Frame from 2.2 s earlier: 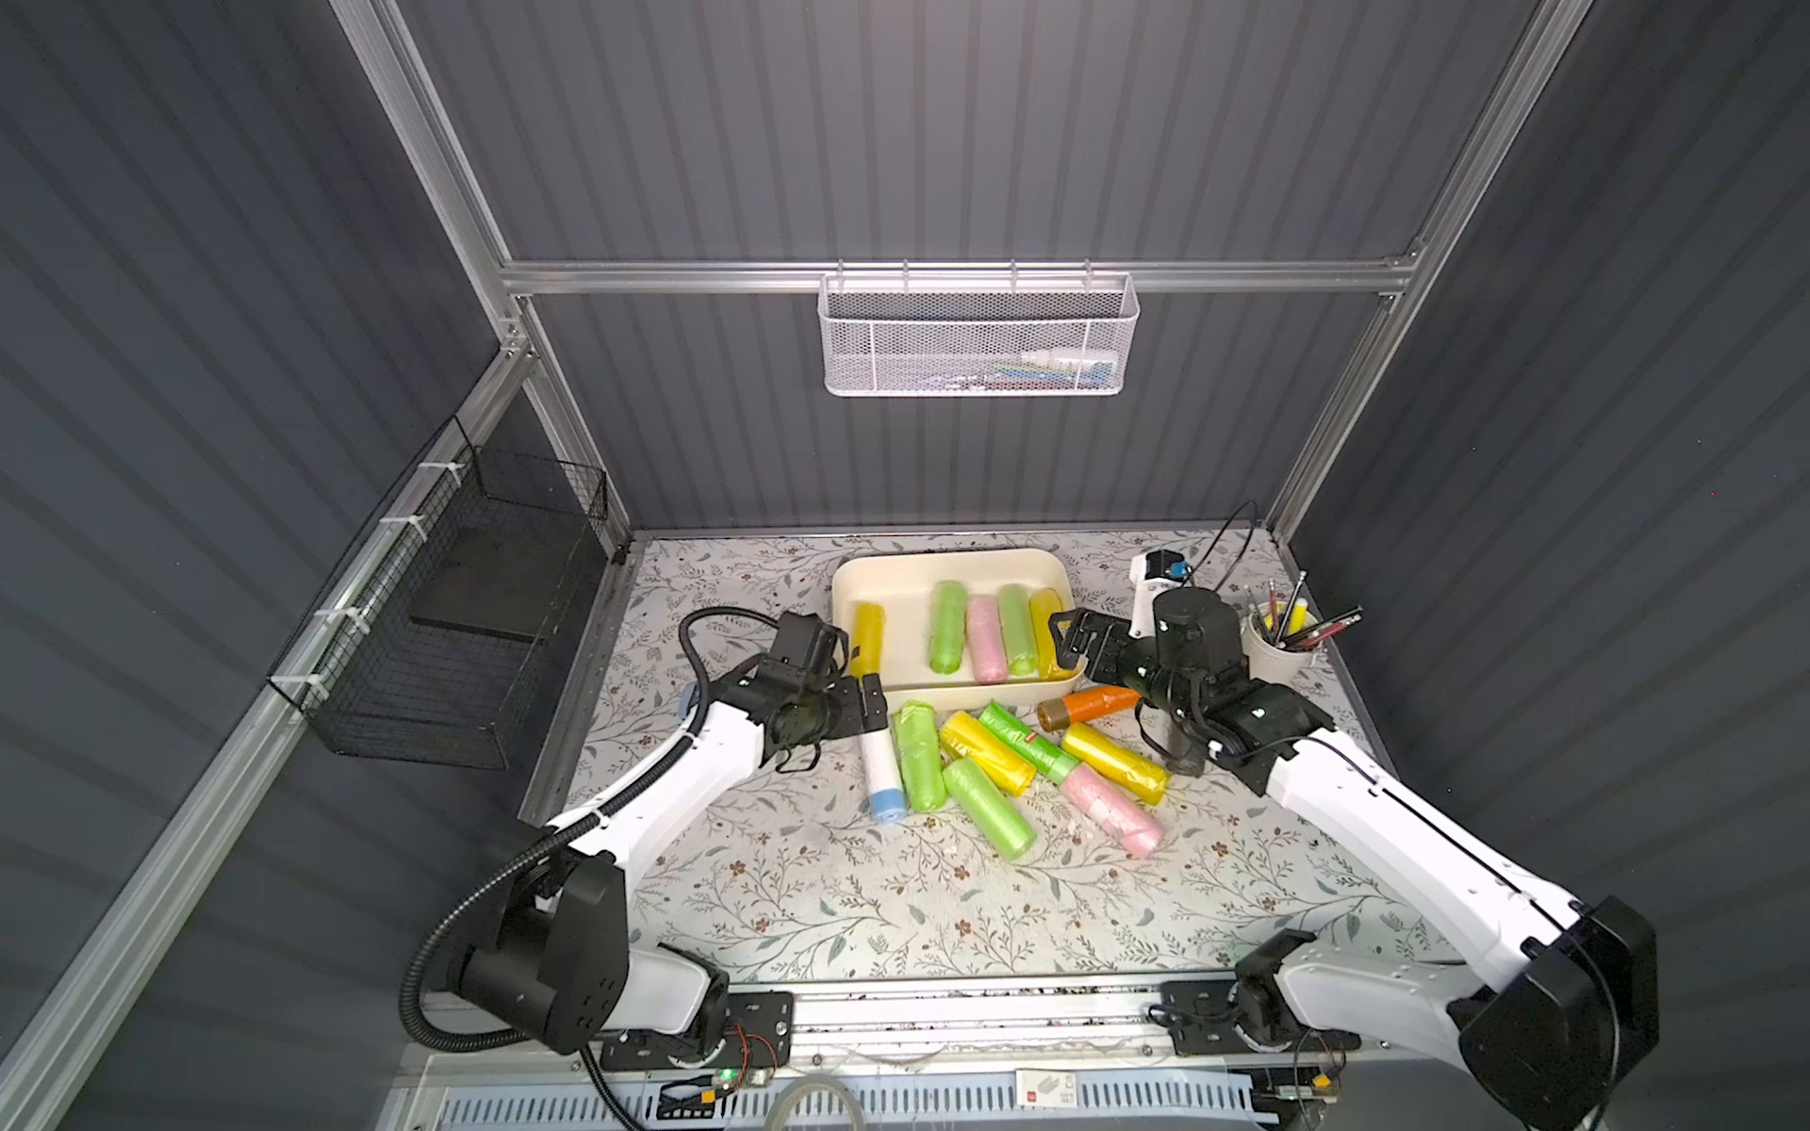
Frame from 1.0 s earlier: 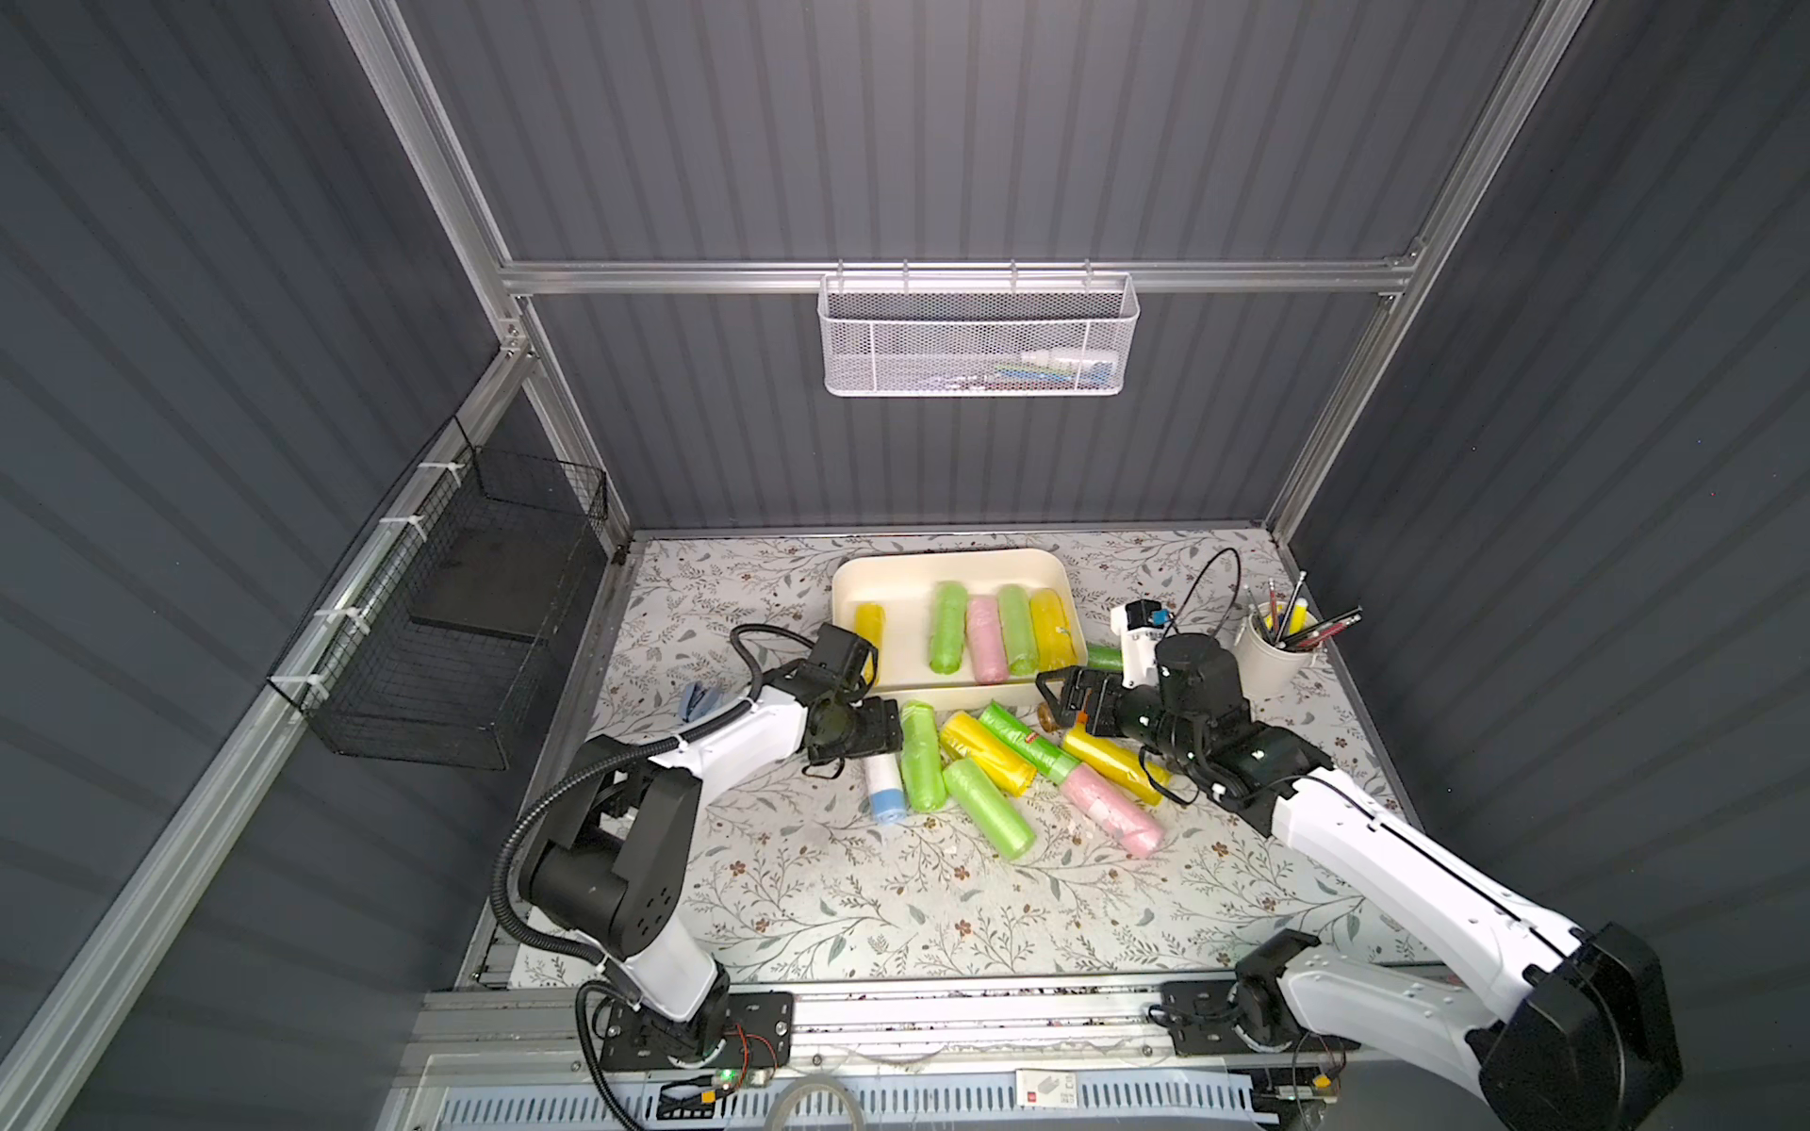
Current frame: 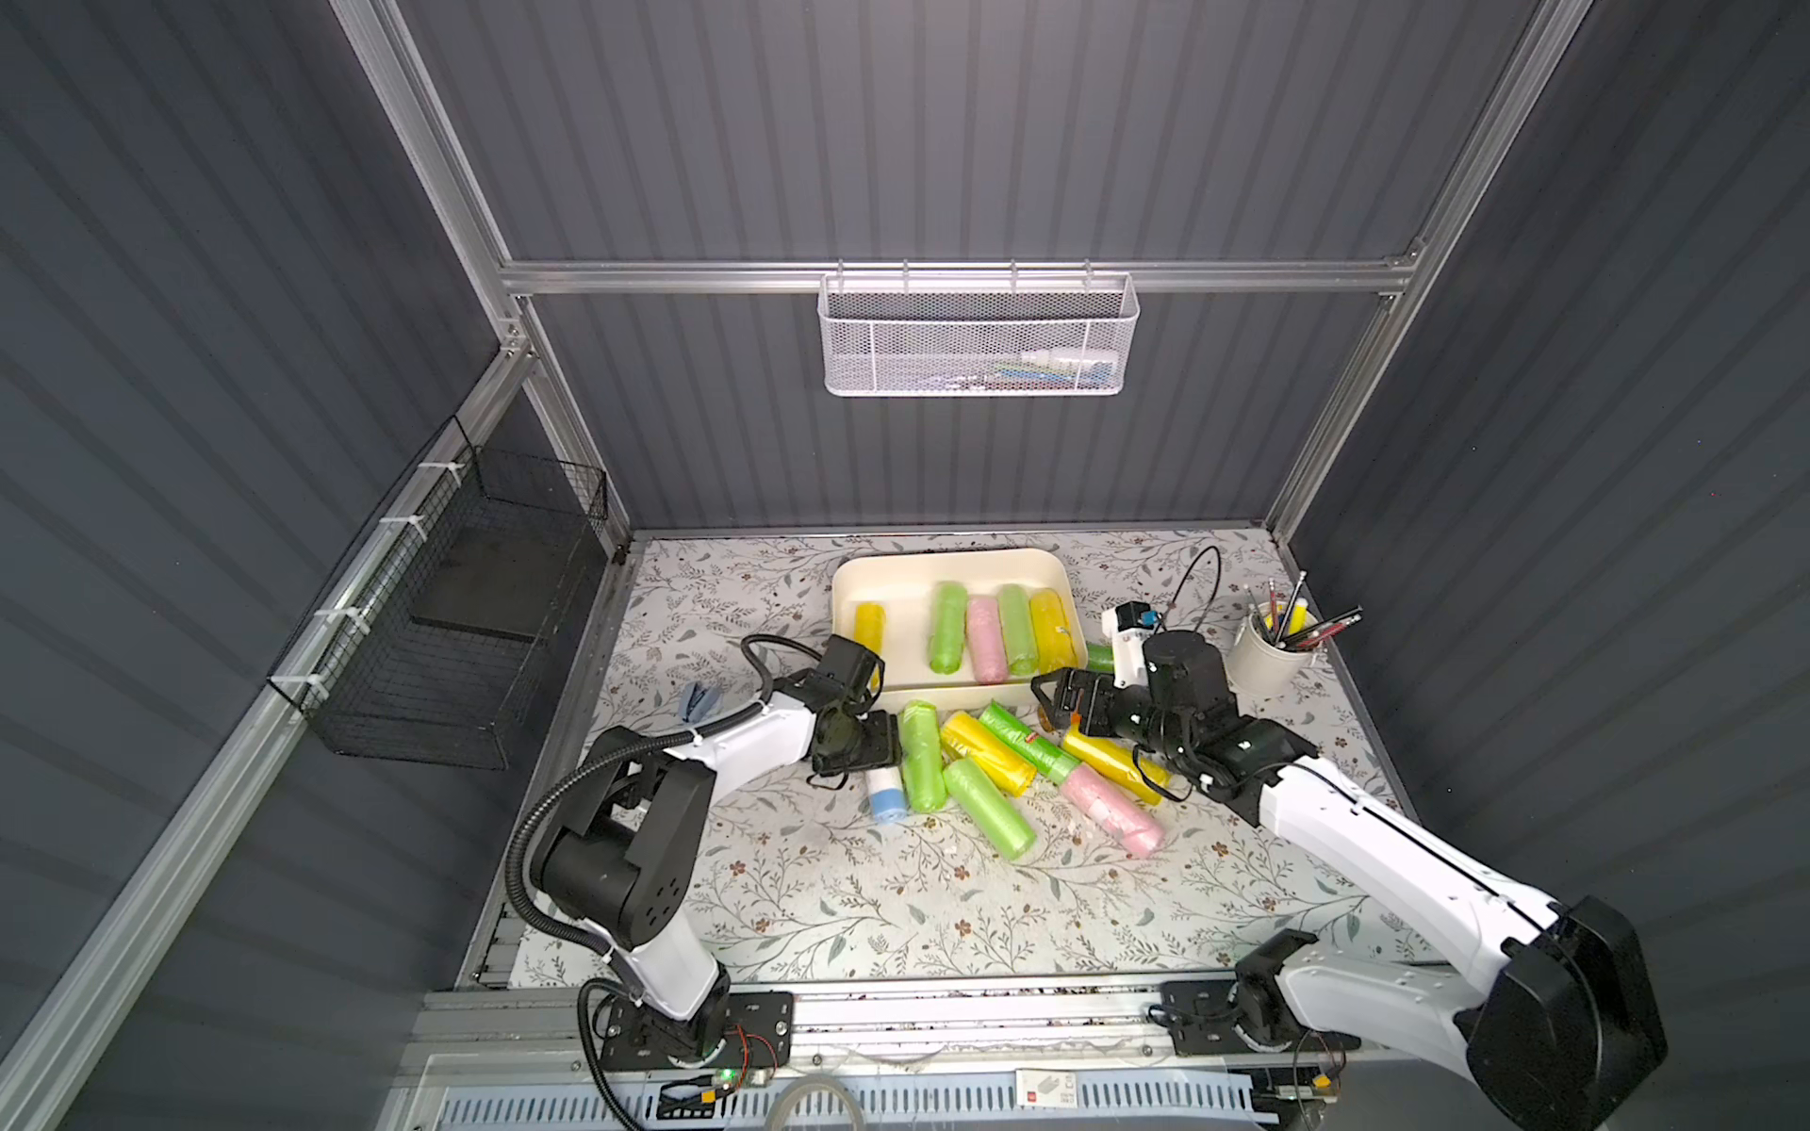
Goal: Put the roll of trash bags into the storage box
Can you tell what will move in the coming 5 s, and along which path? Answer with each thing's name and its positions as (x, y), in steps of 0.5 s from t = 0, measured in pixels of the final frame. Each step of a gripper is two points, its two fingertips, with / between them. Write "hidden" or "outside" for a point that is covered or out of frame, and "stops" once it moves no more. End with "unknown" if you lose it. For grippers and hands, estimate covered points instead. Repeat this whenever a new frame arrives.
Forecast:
white roll with blue end: (882, 772) (877, 772) (871, 775) (869, 761) (877, 731) (891, 684) (905, 656) (908, 656) (916, 629) stops
robot's left gripper: (858, 760)/(901, 754) (857, 768)/(892, 762) (857, 769)/(886, 764) (858, 755)/(883, 750) (866, 725)/(890, 721) (884, 679)/(907, 675) (898, 654)/(921, 650) (903, 657)/(926, 654) (909, 623)/(932, 621) stops
robot's right gripper: (1038, 684)/(1091, 686) (1037, 687)/(1091, 689) (1026, 675)/(1075, 678) (1012, 666)/(1057, 672) (1005, 667)/(1044, 676) (1013, 666)/(1052, 672) (1020, 671)/(1060, 676) (1019, 676)/(1061, 679) stops

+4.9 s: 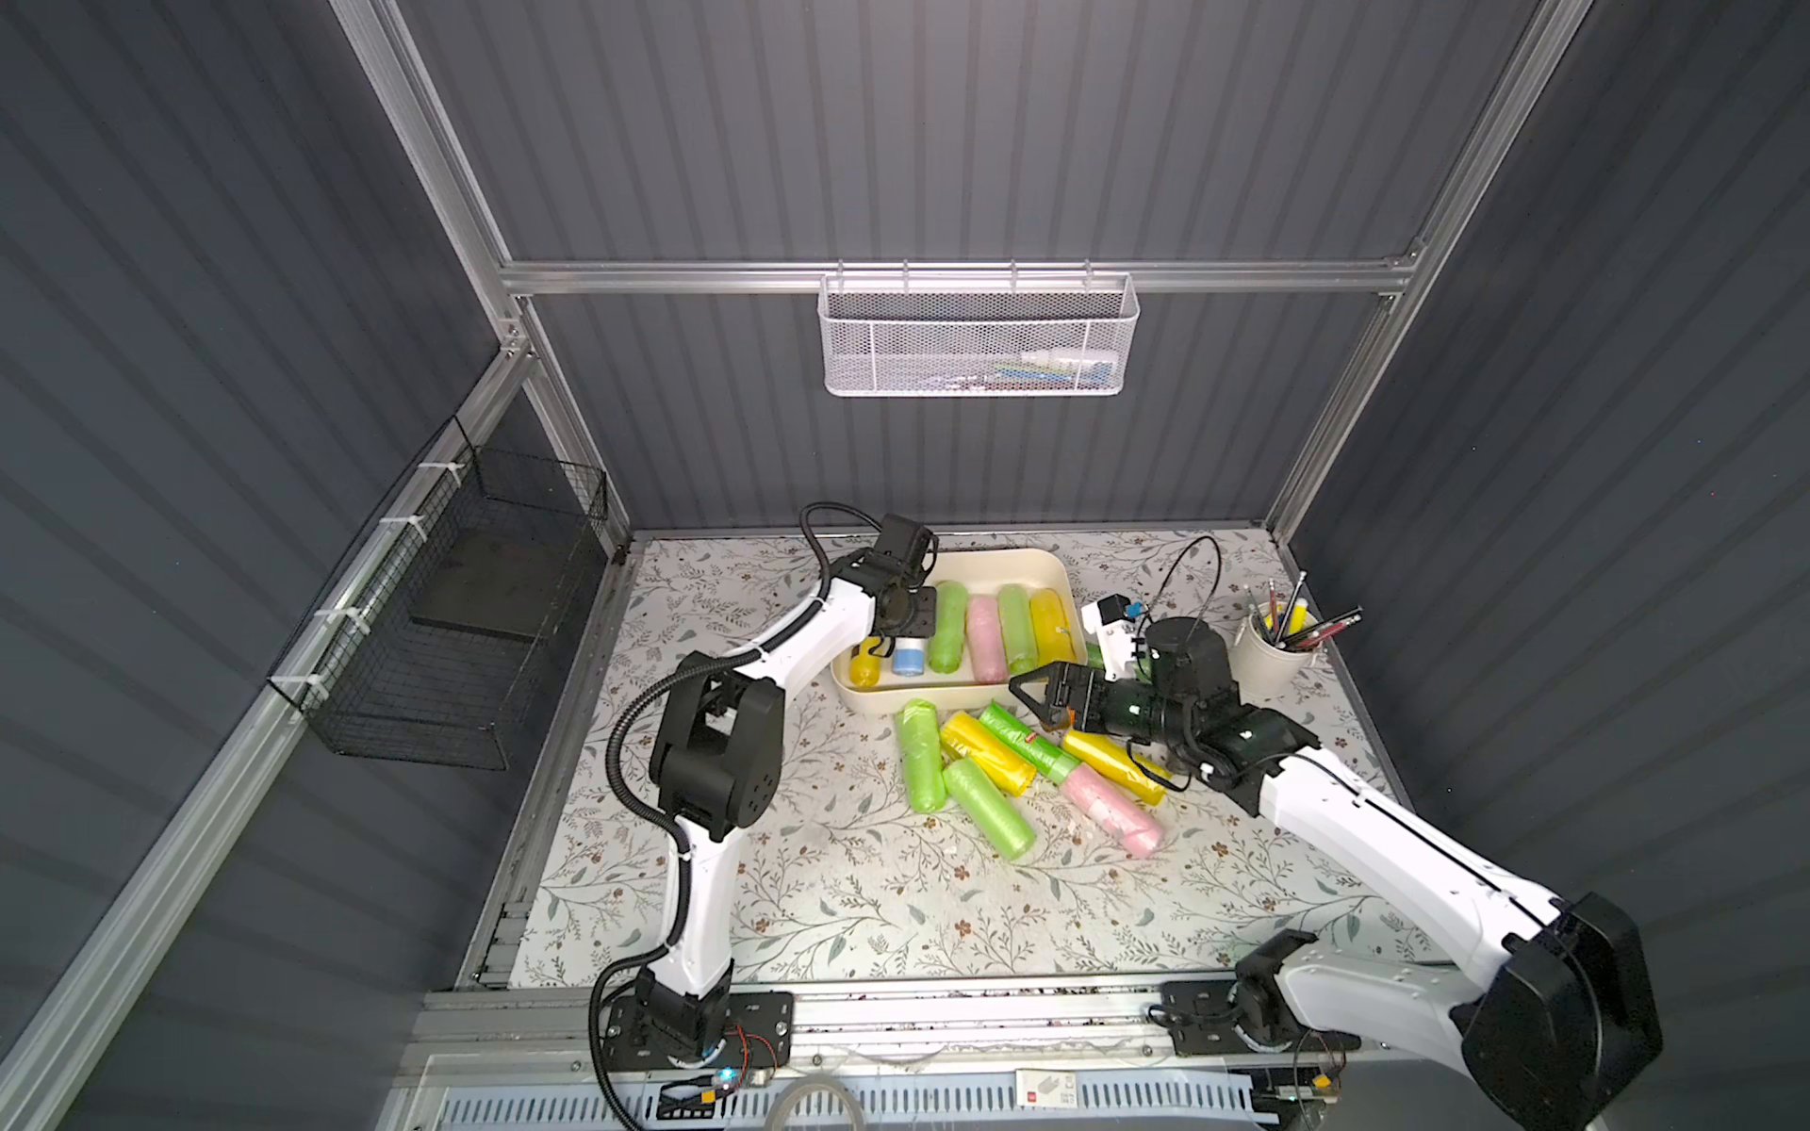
robot's left gripper: (901, 618)/(925, 619) (906, 616)/(929, 617) (909, 611)/(931, 613) (912, 618)/(935, 620) (903, 618)/(938, 622) (894, 597)/(943, 602) (872, 588)/(938, 592) (834, 669)/(903, 665) (822, 716)/(888, 709) (828, 748)/(890, 734) (836, 762)/(895, 745)
robot's right gripper: (1017, 687)/(1059, 691) (1020, 688)/(1062, 692) (1021, 690)/(1062, 694) (1019, 691)/(1061, 697) (1017, 696)/(1061, 704) (1026, 698)/(1073, 709) (1043, 704)/(1098, 713) (1017, 746)/(1078, 745) (984, 793)/(1041, 782) (977, 811)/(1024, 797) (971, 824)/(1011, 810)

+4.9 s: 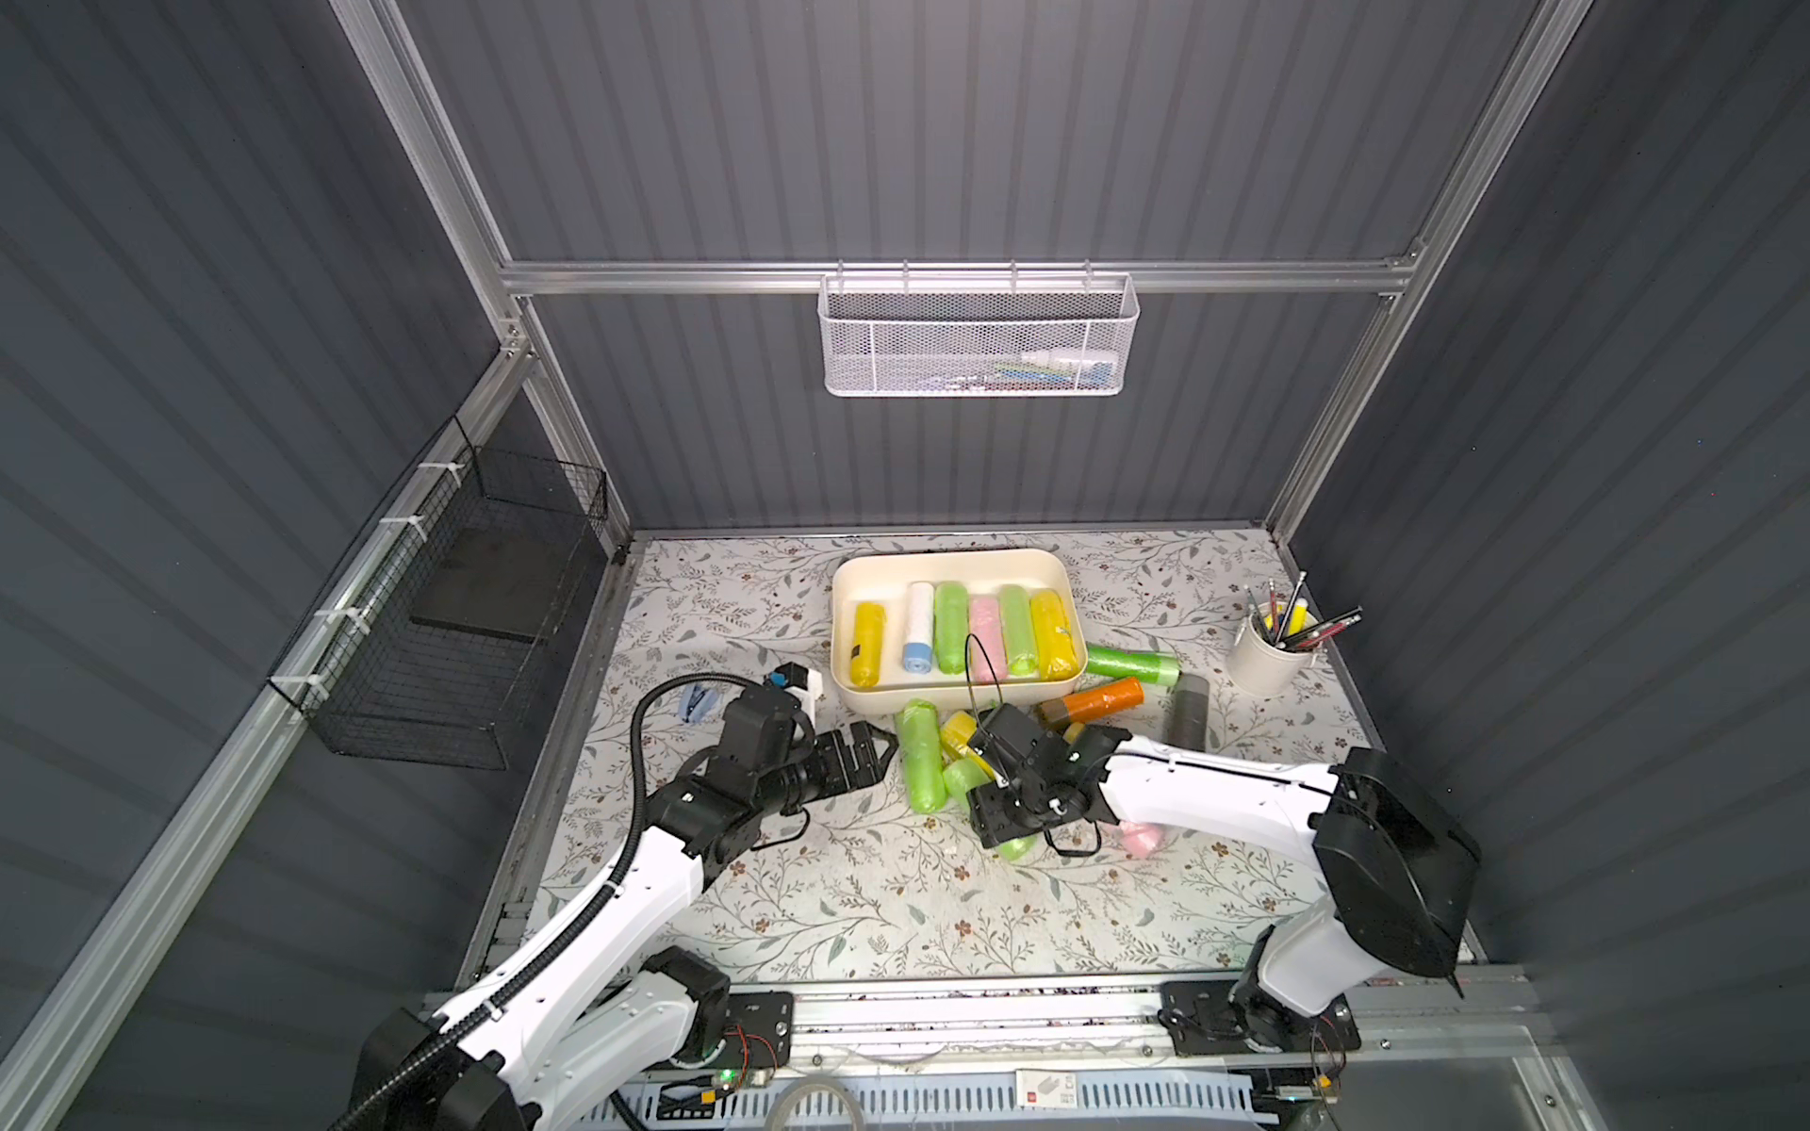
light green trash bag roll: (987, 809) (987, 809) (984, 809) (984, 806) (984, 806) (985, 778) (987, 749) (991, 710) (993, 664) (987, 622) (976, 584)
robot's left gripper: (837, 759)/(896, 742) (830, 766)/(891, 748) (830, 771)/(891, 752) (819, 765)/(882, 746) (818, 752)/(882, 736) (811, 722)/(877, 708) (820, 722)/(886, 707) (845, 704)/(906, 694) (837, 695)/(900, 683) (827, 692)/(892, 680) (820, 696)/(885, 682)
robot's right gripper: (971, 821)/(1012, 807) (962, 820)/(1000, 805) (968, 815)/(992, 805) (965, 812)/(989, 803) (964, 810)/(988, 803) (961, 790)/(985, 783) (968, 752)/(992, 749) (973, 713)/(996, 713) (981, 667)/(1003, 670) (969, 632)/(990, 636) (963, 587)/(983, 592)

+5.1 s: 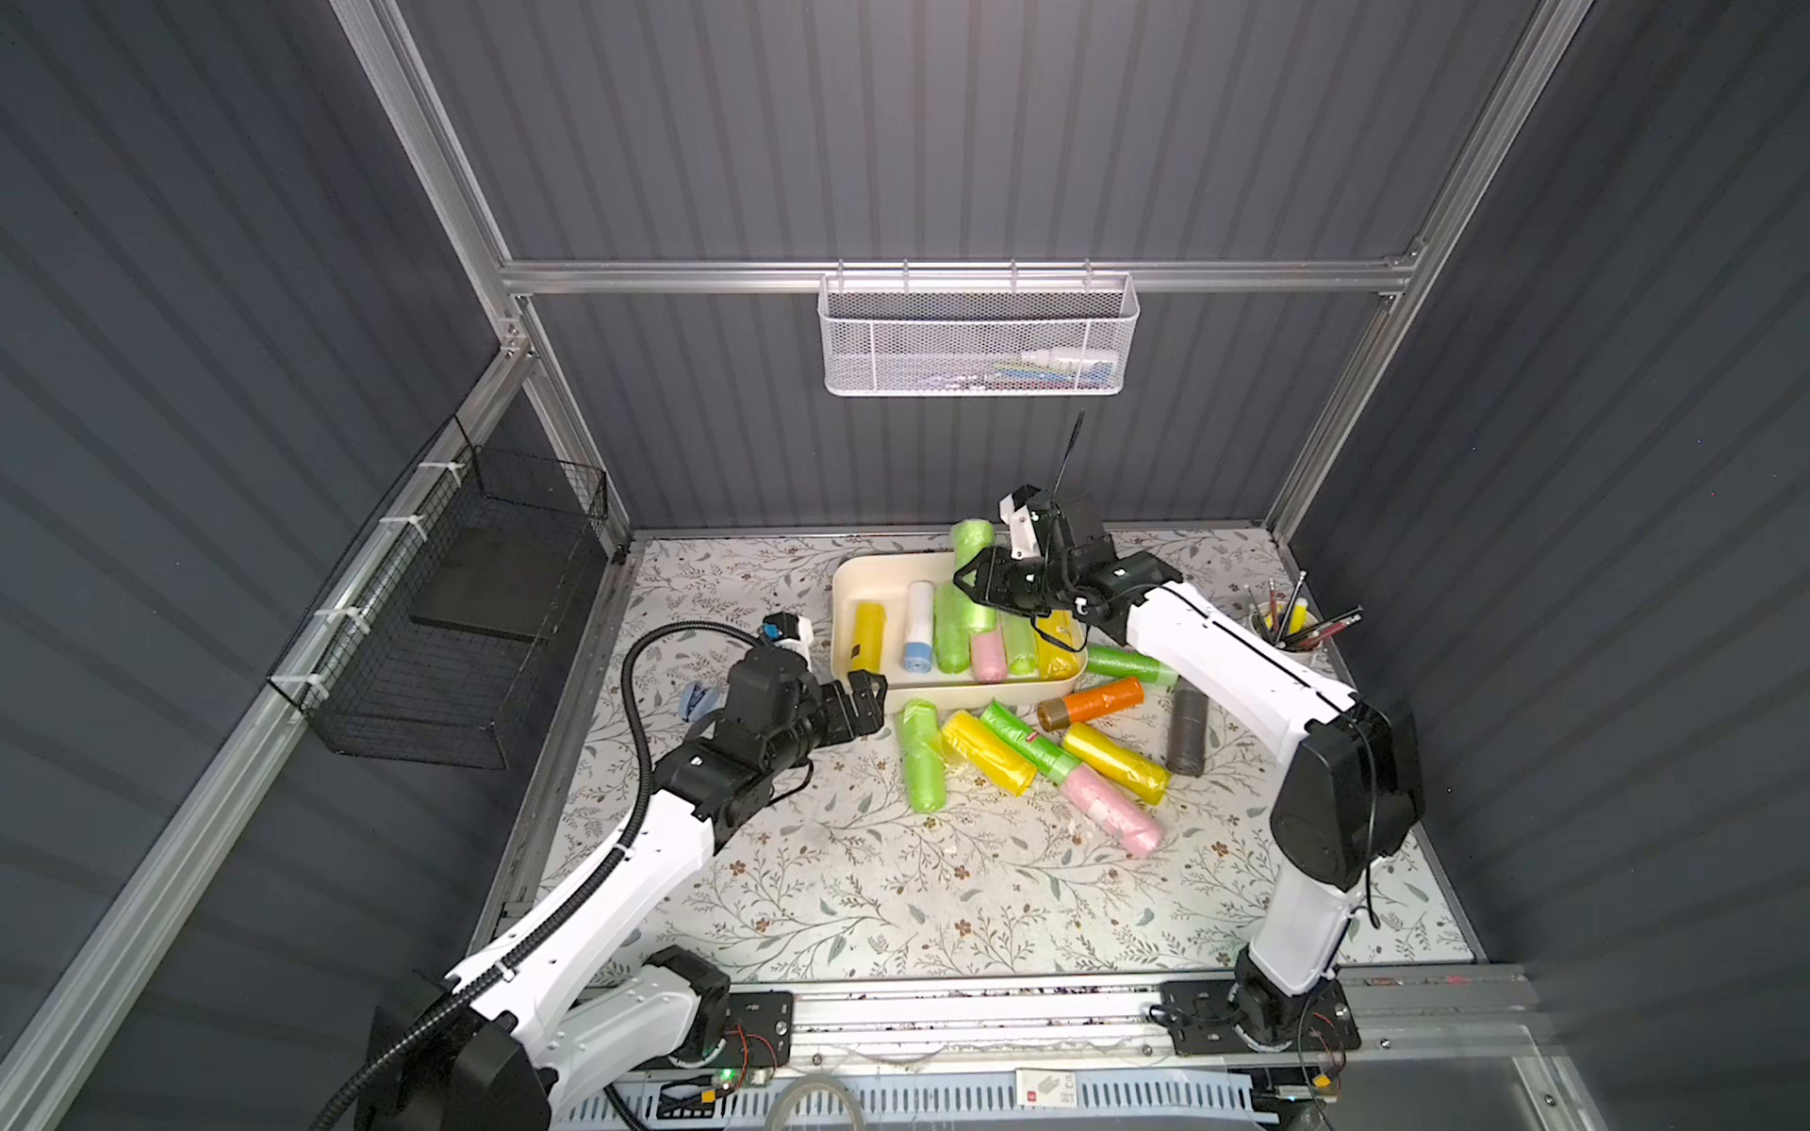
light green trash bag roll: (973, 577) (964, 568) (953, 565) (945, 580) (933, 577) (916, 594) (902, 608) (894, 620) stops
robot's right gripper: (959, 579)/(979, 584) (951, 572)/(970, 578) (937, 565)/(955, 572) (929, 579)/(946, 587) (917, 576)/(933, 585) (901, 593)/(917, 601) (888, 608)/(904, 616) (882, 609)/(899, 617) (882, 593)/(910, 607) (926, 520)/(973, 537) (993, 610)/(1042, 624)

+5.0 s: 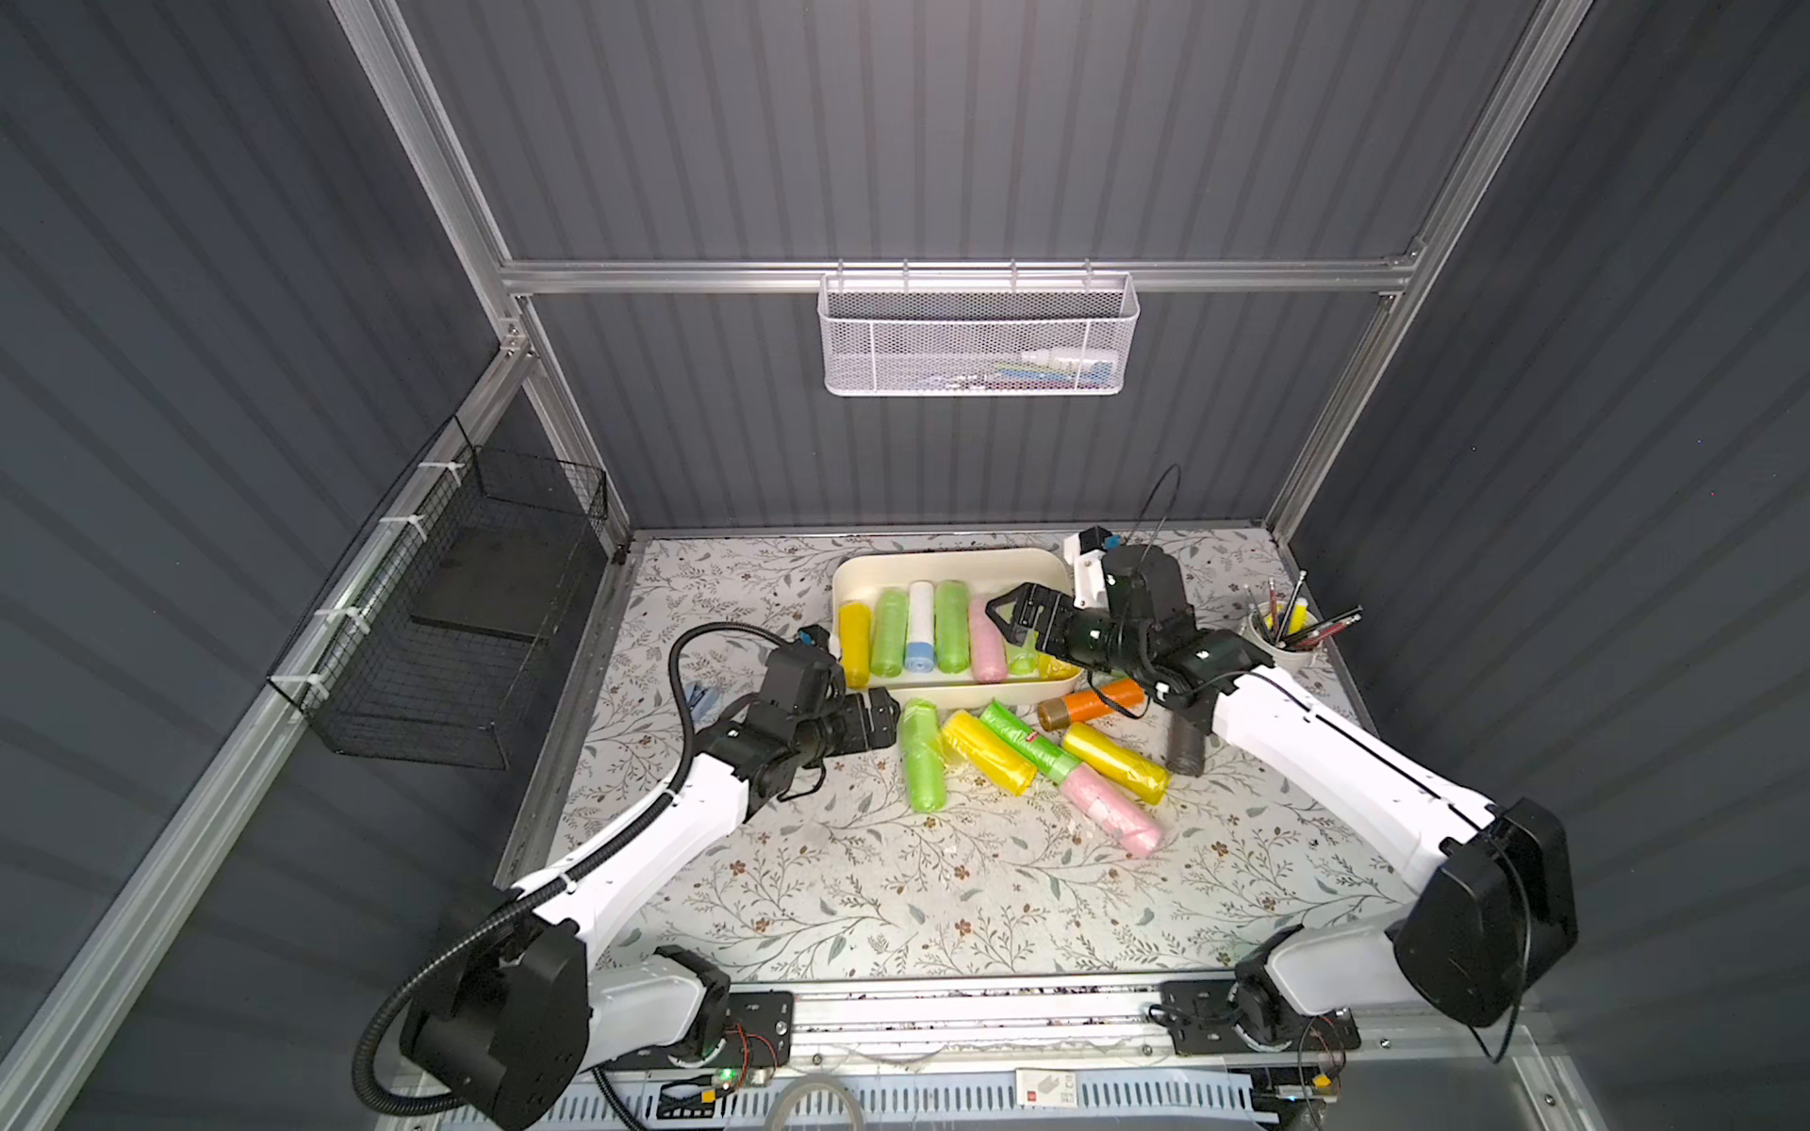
robot's left gripper: (833, 720)/(898, 710) (859, 732)/(920, 722) (876, 748)/(932, 739) (887, 757)/(936, 747) (895, 761)/(939, 752) (905, 750)/(945, 744) (898, 753)/(938, 750) (875, 763)/(924, 761) (867, 759)/(930, 757) (852, 761)/(916, 759) (837, 770)/(905, 770)
robot's right gripper: (993, 610)/(1042, 625) (1011, 707)/(1061, 718) (1010, 734)/(1057, 744) stops

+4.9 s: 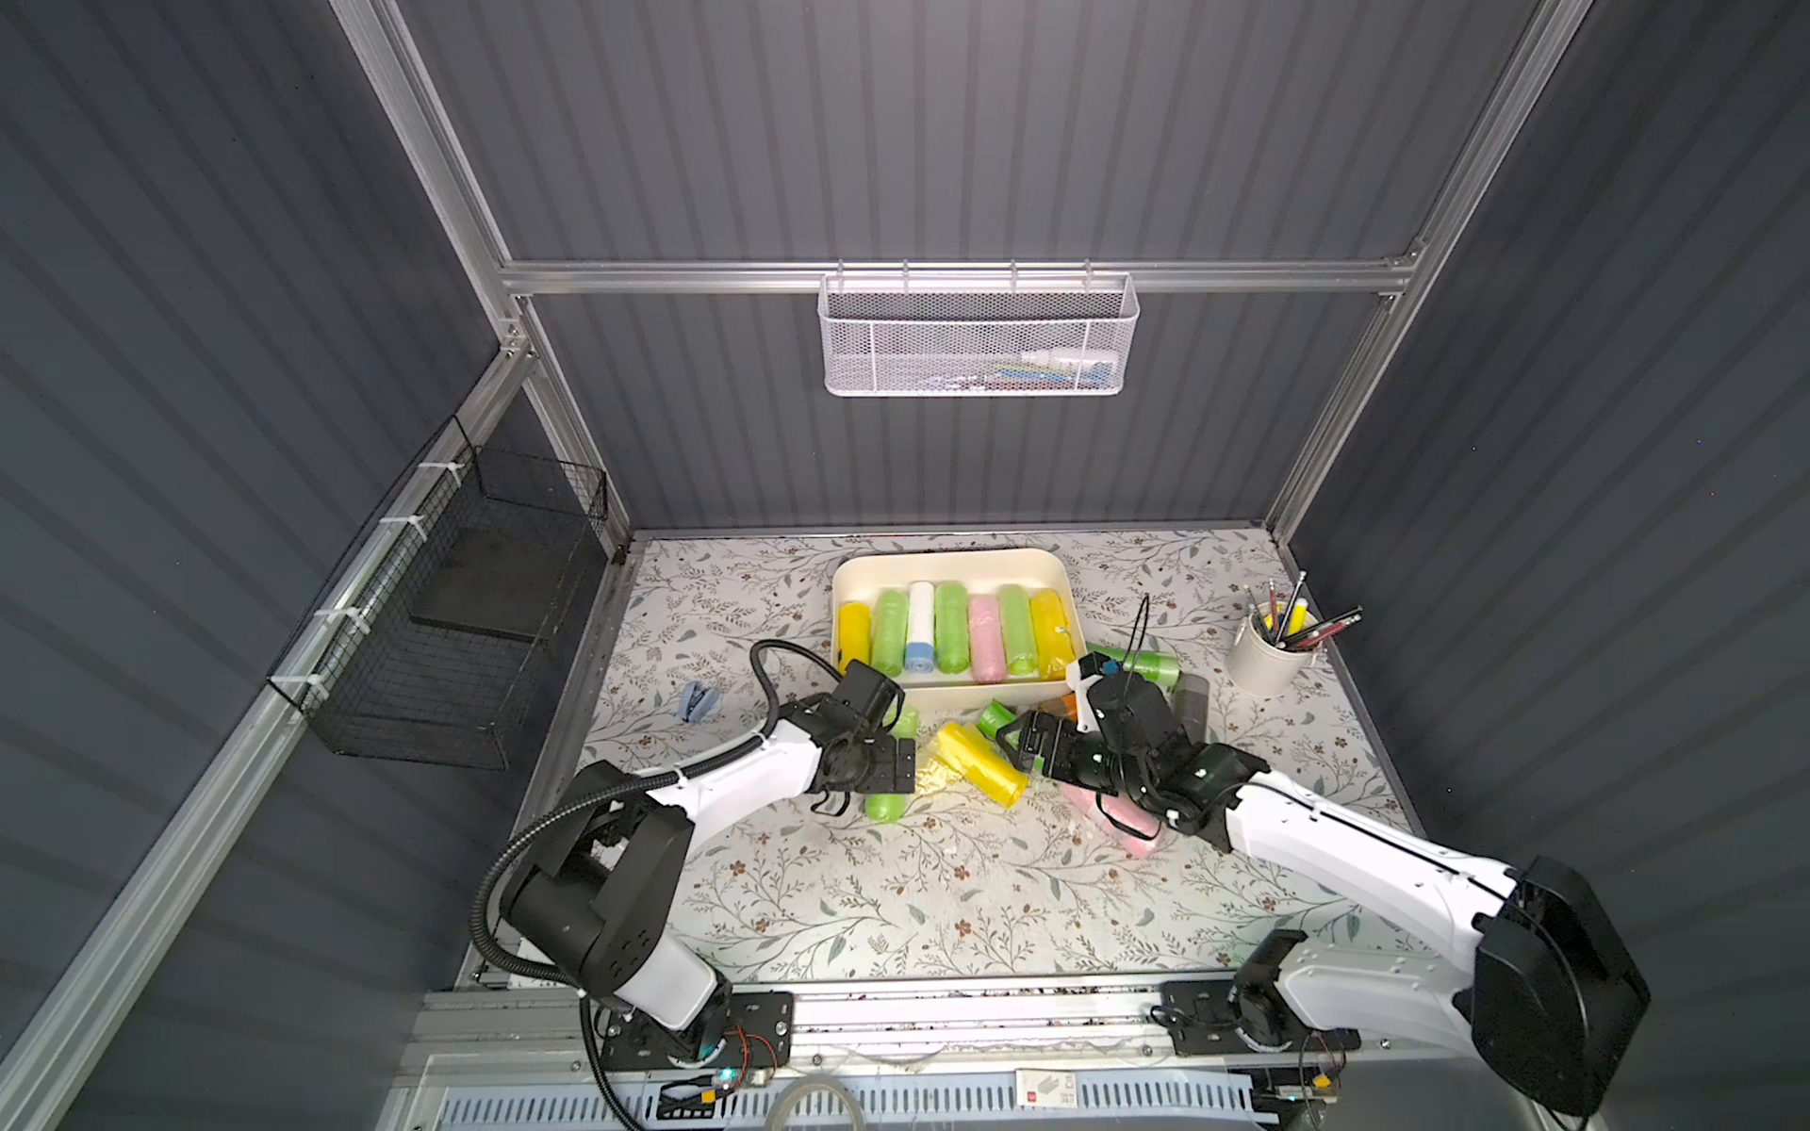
light green trash bag roll: (891, 766) (894, 766) (885, 766) (887, 736) (894, 699) (908, 657) (893, 636) (878, 625) stops
robot's left gripper: (838, 773)/(905, 772) (839, 767)/(908, 766) (854, 770)/(901, 773) (863, 740)/(897, 742) (878, 703)/(911, 704) (898, 659)/(930, 660) (887, 624)/(919, 623) (859, 628)/(889, 625) stops

